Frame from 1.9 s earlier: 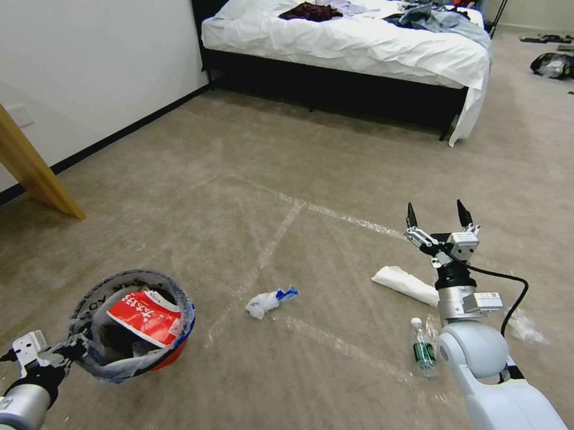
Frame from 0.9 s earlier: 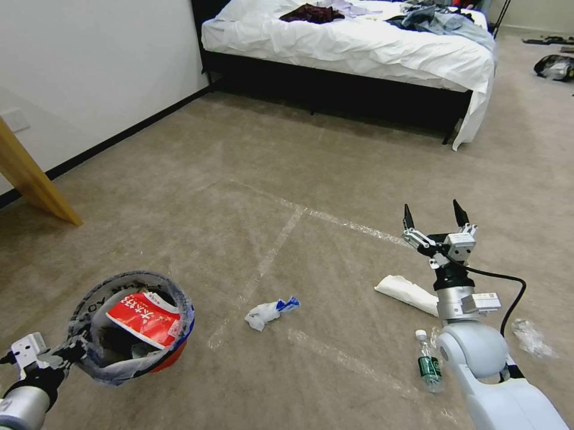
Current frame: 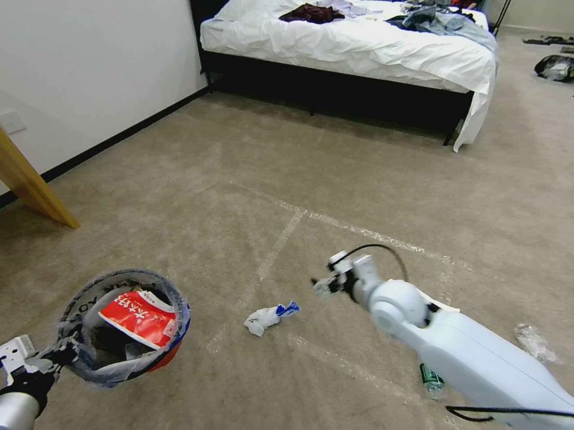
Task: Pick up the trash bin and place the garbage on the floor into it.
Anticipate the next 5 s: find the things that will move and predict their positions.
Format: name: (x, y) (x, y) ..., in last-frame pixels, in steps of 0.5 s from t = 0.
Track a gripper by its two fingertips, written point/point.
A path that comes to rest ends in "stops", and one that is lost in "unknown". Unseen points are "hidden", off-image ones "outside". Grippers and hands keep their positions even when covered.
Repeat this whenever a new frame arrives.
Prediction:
red trash bin with liner: (125, 328) (118, 331) (112, 335) (108, 337) (111, 336) (115, 334) (123, 331) (132, 328) (135, 326) stops
white and blue plastic bag: (271, 318) (271, 318) (271, 318) (271, 318) (270, 318) (265, 309) (241, 263) (217, 217) (192, 224) (168, 266) (143, 307)
robot's left gripper: (78, 327)/(79, 326) (71, 332)/(72, 331) (60, 338)/(61, 338) (61, 340)/(61, 339) (63, 339)/(64, 338) (68, 337)/(69, 336) (76, 333)/(77, 332) (89, 327)/(89, 326) (91, 325)/(91, 324) stops
robot's right gripper: (342, 263)/(312, 278) (310, 297)/(296, 325) (279, 291)/(270, 321) (279, 295)/(272, 324) (277, 303)/(271, 322) (276, 313)/(275, 316) (279, 268)/(279, 268) (256, 199)/(256, 200) (163, 240)/(163, 241) (142, 286)/(142, 287) (157, 295)/(156, 295)

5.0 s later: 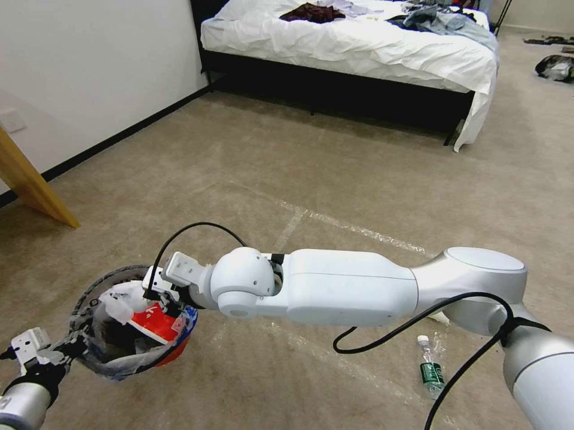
white and blue plastic bag: (143, 307) (136, 324) (136, 330) (140, 330) (141, 334) (140, 339) (143, 334) (145, 331) (147, 330) (149, 331) (152, 342)
robot's right gripper: (157, 295)/(156, 295) (151, 315)/(151, 315) (148, 317)/(148, 317) (157, 316)/(157, 316) (158, 321)/(158, 322) (156, 326)/(156, 326) (166, 306)/(157, 331) (168, 290)/(153, 333) (165, 289)/(149, 333) (168, 280)/(151, 324) (167, 283)/(151, 326)

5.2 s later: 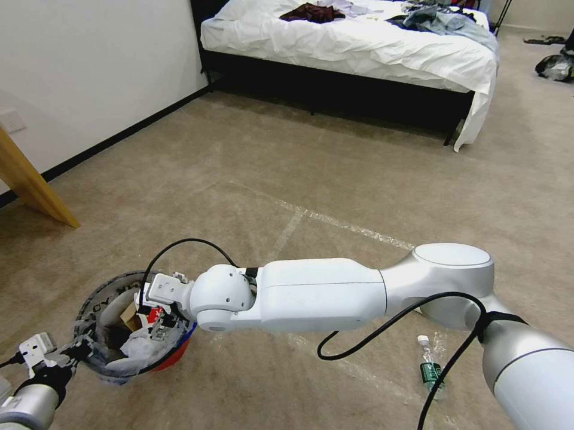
plastic bottle with green label: (431, 368) (431, 368) (431, 368) (431, 368) (431, 368) (431, 368) (431, 368) (431, 368) (426, 364) (402, 352) (364, 337)
folded white paper: (418, 301) (418, 301) (418, 301) (418, 301) (418, 301) (418, 301) (418, 301) (418, 301) (411, 298) (384, 290) (340, 280)
robot's right gripper: (166, 284)/(150, 328) (149, 271)/(127, 315) (139, 228)/(106, 272) (209, 146)/(174, 168) (346, 119)/(323, 125) (420, 154)/(419, 154) (491, 189)/(461, 187) (510, 205)/(454, 201) (497, 211)/(444, 206) (488, 214)/(437, 210) (486, 214)/(435, 210)

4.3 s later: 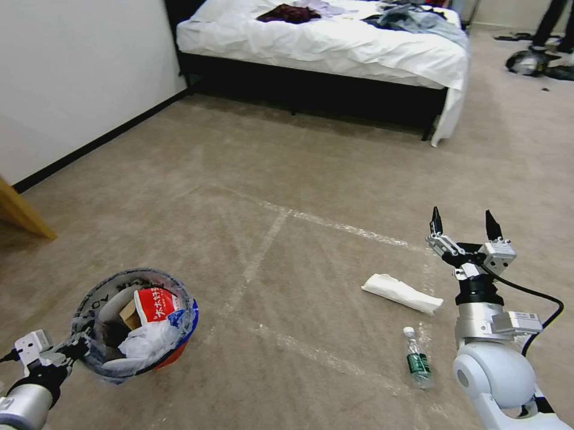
red trash bin with liner: (135, 326) (132, 327) (130, 329) (128, 330) (127, 331) (127, 332) (127, 333) (127, 333) (126, 332) stops
white and blue plastic bag: (156, 337) (154, 338) (152, 340) (150, 341) (149, 342) (148, 342) (149, 343) (149, 342) (148, 341) stops
plastic bottle with green label: (417, 358) (379, 343) (341, 328) (318, 319) (318, 319) (320, 329) (321, 340) stops
folded white paper: (402, 294) (358, 284) (314, 274) (288, 268) (288, 268) (288, 276) (288, 284) stops
robot's left gripper: (91, 323)/(92, 322) (90, 325)/(90, 325) (87, 327)/(88, 326) (83, 329)/(83, 328) (82, 331)/(82, 330) (84, 330)/(84, 330) (84, 331)/(85, 330) (83, 332)/(84, 331) (83, 330)/(84, 330) (81, 332)/(81, 331) (78, 332)/(79, 331)
robot's right gripper: (490, 214)/(438, 209) (488, 215)/(437, 210) (485, 213)/(434, 209) (477, 214)/(426, 213) (472, 215)/(422, 215) (472, 218)/(423, 217) (470, 218)/(421, 216) (411, 290)/(372, 287) (381, 317)/(348, 319) (353, 333)/(323, 340) (344, 338)/(315, 346)

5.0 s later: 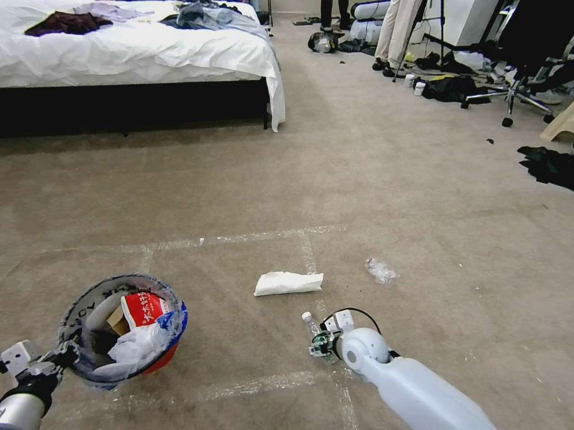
plastic bottle with green label: (321, 340) (321, 326) (322, 312) (261, 260) (164, 211) (130, 268) (130, 293) (130, 299) (130, 310) (139, 333) (139, 329)
robot's right gripper: (344, 338)/(315, 346) (327, 340)/(307, 345) (327, 338)/(320, 340) (291, 236)/(285, 239) (163, 220)/(155, 227) (141, 285)/(134, 293) (140, 298)/(133, 306) (143, 298)/(133, 310) (149, 287)/(122, 321) (140, 244)/(101, 280) (238, 159)/(198, 175)

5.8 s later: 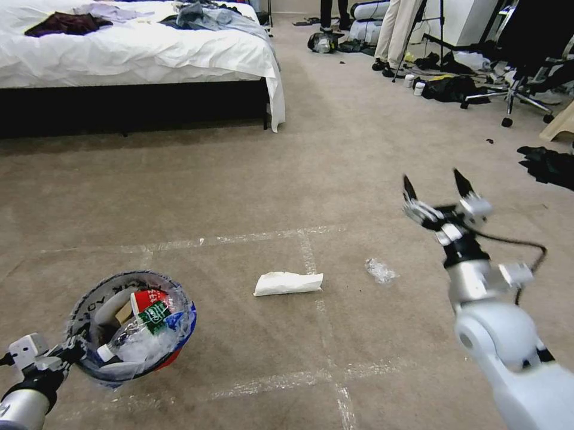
red trash bin with liner: (132, 329) (131, 331) (130, 332) (131, 332) (131, 333) (130, 334) (130, 335) (126, 337) stops
white and blue plastic bag: (153, 340) (152, 343) (152, 344) (152, 344) (152, 345) (152, 346) (151, 347) (149, 348) stops
plastic bottle with green label: (141, 328) (139, 332) (139, 333) (140, 333) (140, 334) (139, 335) (138, 336) (136, 338) stops
folded white paper: (288, 284) (288, 284) (289, 306) (290, 321) (291, 331) (291, 334) (291, 334) (291, 334) (291, 333) (289, 329) (283, 320)
robot's left gripper: (87, 325)/(87, 325) (85, 327)/(86, 327) (85, 328)/(86, 328) (86, 329)/(87, 328) (87, 329)/(88, 329) (86, 331)/(87, 331) (86, 333)/(86, 332) (84, 335)/(84, 335) (77, 341)/(77, 340) stops
robot's right gripper: (462, 176)/(411, 181) (475, 205)/(423, 209) (468, 209)/(417, 213) (463, 210)/(414, 214) (458, 212)/(409, 217) (430, 220)/(386, 228) (369, 273)/(338, 287) (331, 297)/(320, 326) (317, 316)/(309, 346) (314, 319)/(307, 339) (305, 326)/(304, 329)

